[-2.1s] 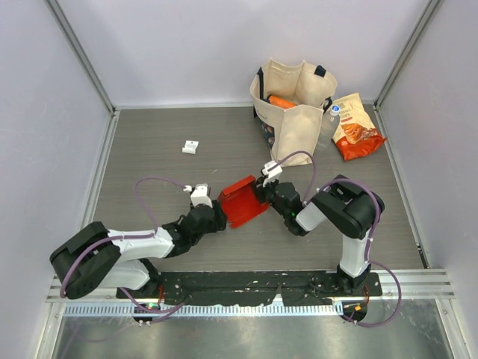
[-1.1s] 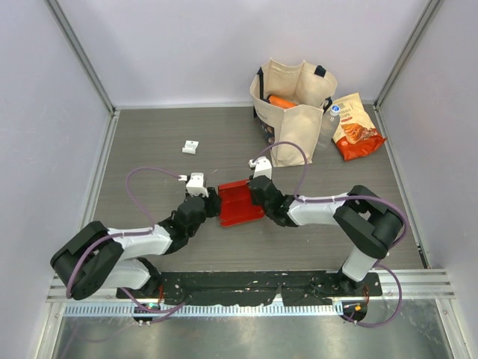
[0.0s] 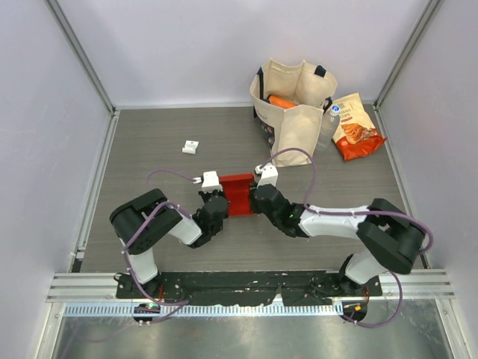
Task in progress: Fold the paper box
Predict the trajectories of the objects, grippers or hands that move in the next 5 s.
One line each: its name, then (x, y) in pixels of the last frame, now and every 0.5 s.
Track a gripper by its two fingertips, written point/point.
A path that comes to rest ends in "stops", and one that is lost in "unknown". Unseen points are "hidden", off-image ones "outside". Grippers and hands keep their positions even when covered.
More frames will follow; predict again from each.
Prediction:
red paper box: (237, 194) (242, 200) (243, 203) (243, 205) (244, 208) (246, 206) (244, 205) (239, 203) (234, 203) stops
robot's left gripper: (220, 185)/(220, 185) (225, 187)/(226, 187) (227, 188)/(227, 188) (227, 187)/(229, 188) (229, 191)/(230, 191) (229, 190)/(230, 191) (228, 186)/(230, 186) (221, 191)/(229, 192) (206, 201)/(222, 201) (195, 220)/(210, 211) (194, 222)/(207, 213)
robot's right gripper: (249, 196)/(257, 194) (252, 165)/(260, 165) (227, 179)/(227, 179) (226, 180)/(226, 180) (232, 182)/(232, 182) (253, 184)/(262, 183) (253, 189)/(258, 191) (251, 188)/(258, 191) (268, 192)/(281, 197) (246, 187)/(260, 184) (236, 193)/(250, 187)

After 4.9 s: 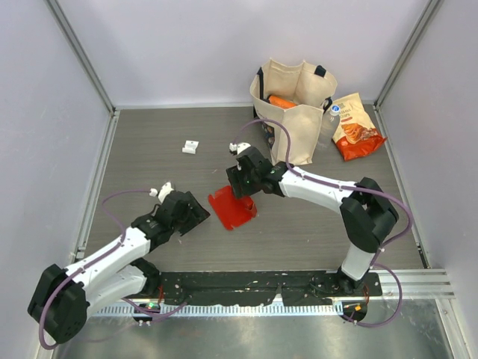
red paper box: (234, 203) (236, 200) (249, 194) (248, 194) (250, 193) (251, 194) (243, 207) (239, 211) stops
robot's left gripper: (194, 223)/(207, 213) (194, 224)/(209, 214) (199, 214)/(215, 206) (219, 199)/(236, 193) (220, 191)/(236, 188) (233, 193)/(235, 193) (232, 187)/(232, 187) (233, 190)/(239, 200) (186, 186)/(202, 186) (192, 237)/(203, 229) (208, 229)/(215, 221)
robot's right gripper: (235, 193)/(249, 186) (242, 189)/(251, 186) (255, 196)/(265, 200) (256, 192)/(264, 199) (259, 191)/(268, 198) (261, 193)/(270, 200) (271, 190)/(285, 193) (271, 201)/(283, 202) (262, 210)/(271, 207) (253, 203)/(260, 200) (256, 203)/(259, 202)

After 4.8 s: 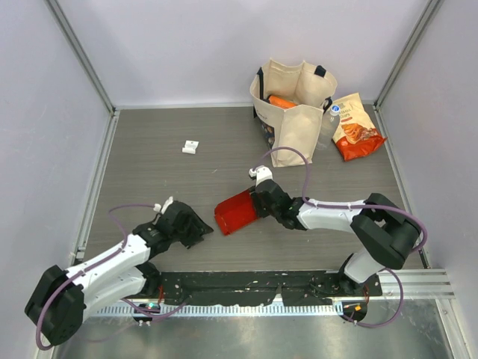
red paper box: (238, 211) (238, 208) (238, 206) (238, 206) (241, 203) (245, 197) (247, 193) (241, 197) (234, 201) stops
robot's left gripper: (202, 237)/(211, 229) (213, 222)/(220, 214) (215, 218)/(220, 213) (220, 216)/(223, 214) (222, 216)/(224, 214) (222, 209)/(223, 208) (222, 201)/(224, 201) (219, 218)/(228, 218) (209, 214)/(225, 213) (195, 208)/(213, 206) (199, 200)/(216, 201)
robot's right gripper: (254, 205)/(260, 203) (256, 203)/(257, 203) (256, 203)/(257, 203) (255, 203)/(257, 203) (256, 204)/(257, 203) (257, 202)/(258, 202) (257, 200)/(259, 200) (252, 202)/(254, 201) (248, 207)/(256, 206) (249, 197)/(263, 193) (254, 187)/(261, 182)

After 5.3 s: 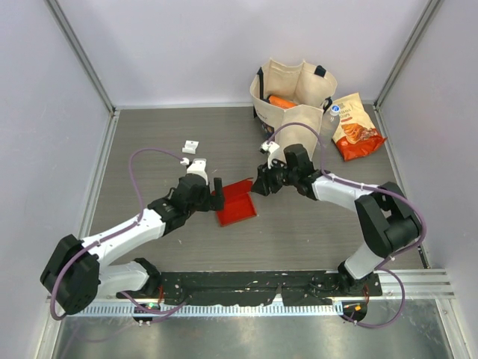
red paper box: (233, 202) (234, 202) (235, 203) (234, 203) (233, 202) (232, 195) (231, 191) (231, 195) (234, 198) (234, 198) (234, 202)
robot's left gripper: (201, 197)/(224, 198) (209, 193)/(222, 194) (212, 194)/(220, 195) (209, 198)/(218, 199) (210, 200)/(212, 201) (210, 186)/(210, 186) (214, 179)/(214, 178) (215, 183)/(215, 183) (216, 186)/(217, 185) (217, 188)/(217, 188) (217, 194)/(217, 194)
robot's right gripper: (251, 189)/(257, 184) (249, 188)/(255, 182) (248, 187)/(253, 182) (248, 186)/(250, 184) (247, 187)/(248, 187) (247, 185)/(247, 185) (250, 181)/(250, 181) (252, 185)/(252, 185) (252, 190)/(252, 190) (251, 189)/(251, 189) (252, 195)/(253, 195)

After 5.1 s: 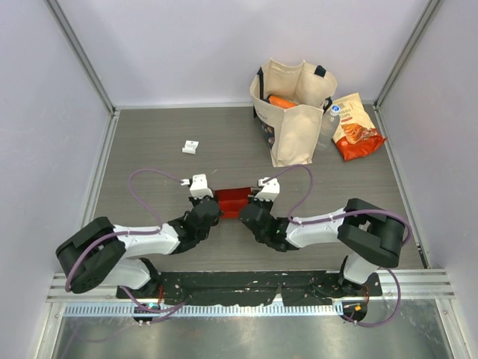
robot's left gripper: (216, 195)/(216, 195) (216, 196)/(216, 196) (217, 198)/(217, 198) (219, 199)/(219, 199) (217, 198)/(217, 198) (216, 200)/(216, 200) (212, 204)/(223, 205) (208, 207)/(231, 208) (194, 202)/(205, 191) (211, 207)/(216, 197) (213, 208)/(216, 202)
robot's right gripper: (250, 196)/(253, 197) (244, 202)/(261, 198) (256, 177)/(270, 180) (246, 185)/(255, 191) (244, 189)/(251, 194) (244, 194)/(249, 197) (244, 197)/(248, 199) stops

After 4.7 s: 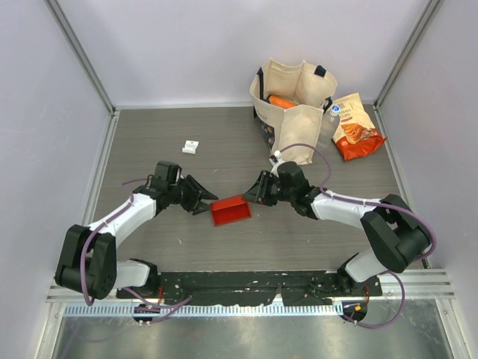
robot's left gripper: (212, 207)/(217, 198) (212, 211)/(215, 205) (204, 213)/(212, 204) (209, 220)/(219, 215) (205, 215)/(217, 211) (212, 213)/(215, 212) (212, 213)/(215, 212) (202, 209)/(214, 202) (191, 204)/(207, 195) (162, 193)/(181, 179) (175, 160)/(190, 146)
robot's right gripper: (243, 198)/(247, 199) (242, 201)/(246, 202) (242, 207)/(248, 207) (244, 214)/(254, 213) (244, 216)/(254, 215) (248, 207)/(255, 208) (249, 208)/(250, 208) (249, 206)/(250, 207) (250, 207)/(261, 207) (245, 210)/(259, 198) (249, 198)/(264, 191)

